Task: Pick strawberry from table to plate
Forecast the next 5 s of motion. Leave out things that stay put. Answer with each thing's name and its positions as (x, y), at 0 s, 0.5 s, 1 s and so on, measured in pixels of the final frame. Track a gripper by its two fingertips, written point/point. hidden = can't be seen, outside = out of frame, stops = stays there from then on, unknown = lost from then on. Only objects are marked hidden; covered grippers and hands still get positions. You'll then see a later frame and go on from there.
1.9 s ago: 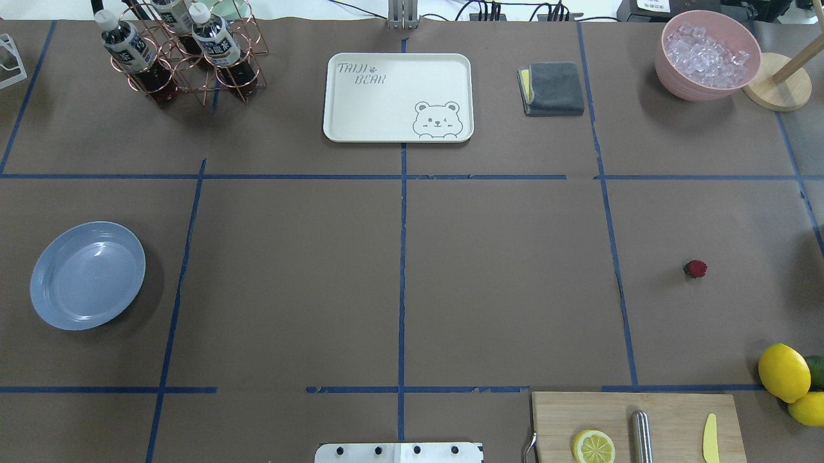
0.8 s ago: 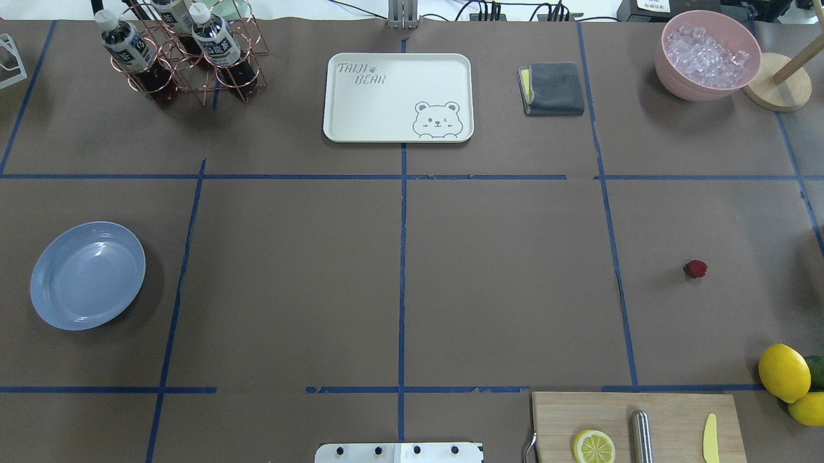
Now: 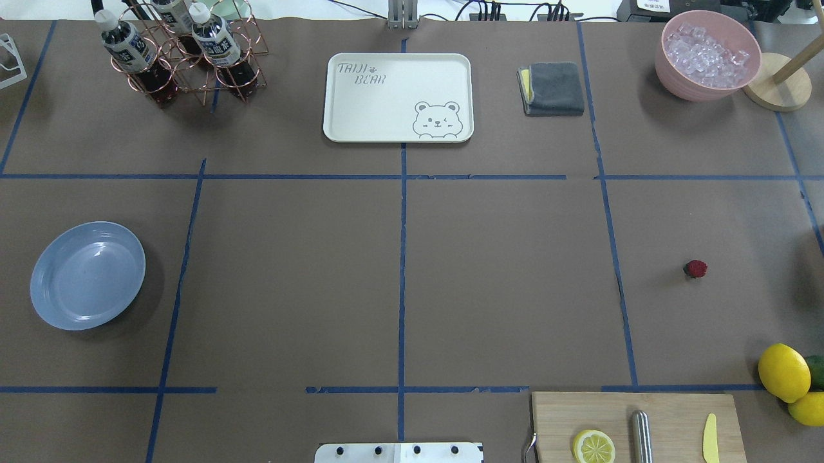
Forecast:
blue plate: (88, 275) (88, 275) (88, 275) (88, 275) (88, 275) (99, 278) (180, 250) (287, 253) (397, 259) (409, 271) (408, 271)
robot's left gripper: outside outside outside/(11, 221) (19, 248)/(43, 252) (34, 265)/(54, 269) (55, 266)/(57, 266) (128, 247)/(129, 247) (275, 220)/(277, 220) (347, 255)/(349, 255) (357, 268)/(358, 268) (356, 268)/(357, 268)

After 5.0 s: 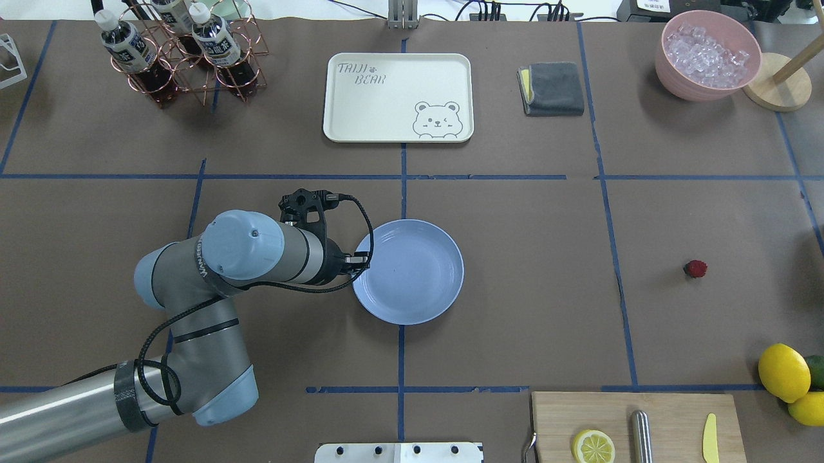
robot's left gripper: (356, 268)/(357, 268) (354, 267)/(357, 267) (326, 253)/(361, 252) (198, 154)/(244, 169) outside outside outside outside stops
robot's right gripper: outside outside outside outside (800, 160)/outside (748, 171)/(793, 162) (731, 201)/(778, 193) (708, 238)/(754, 232) (686, 258)/(732, 252) (678, 268)/(720, 261) (673, 265)/(706, 259)

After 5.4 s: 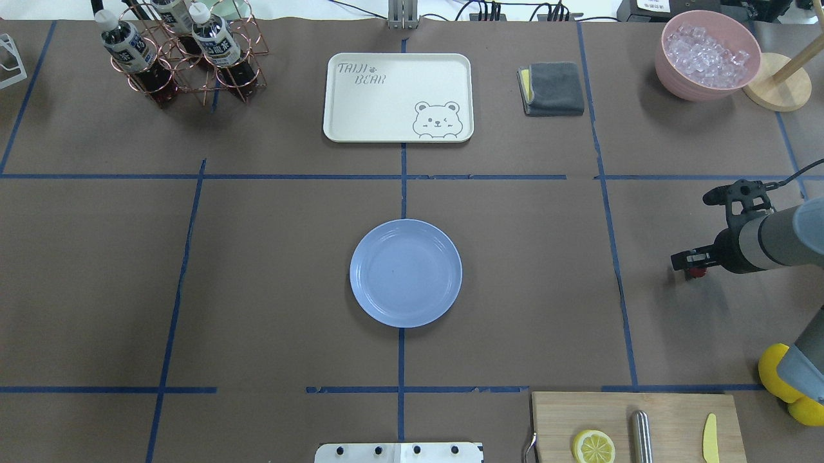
red strawberry: (695, 269) (695, 269) (695, 269) hidden hidden hidden hidden hidden hidden hidden (403, 270)
robot's right gripper: (674, 263)/(705, 258) (677, 264)/(707, 259) (682, 266)/(706, 262) (630, 242)/(645, 241) (491, 217)/(507, 218) (415, 238)/(431, 240) (398, 258)/(414, 260) (401, 263)/(417, 265) (397, 264)/(413, 265) (381, 260)/(427, 263) (438, 189)/(487, 188)

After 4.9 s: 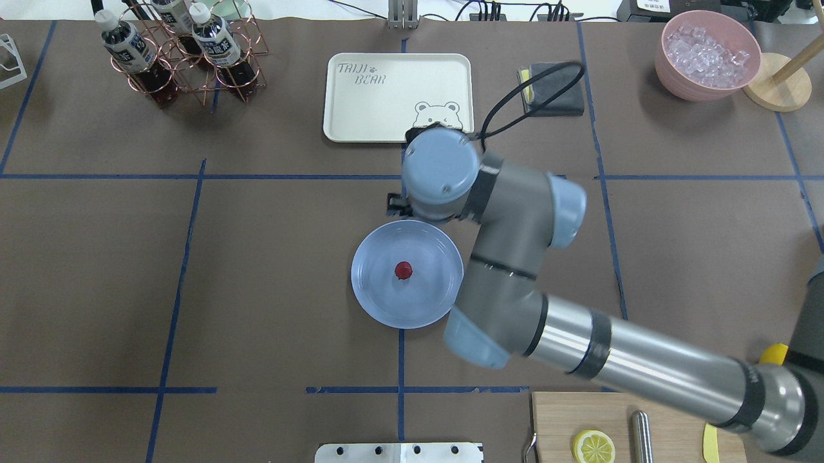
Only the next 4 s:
robot's right gripper: (407, 216)/(456, 217) (567, 135)/(616, 125) (806, 145)/outside outside outside stops

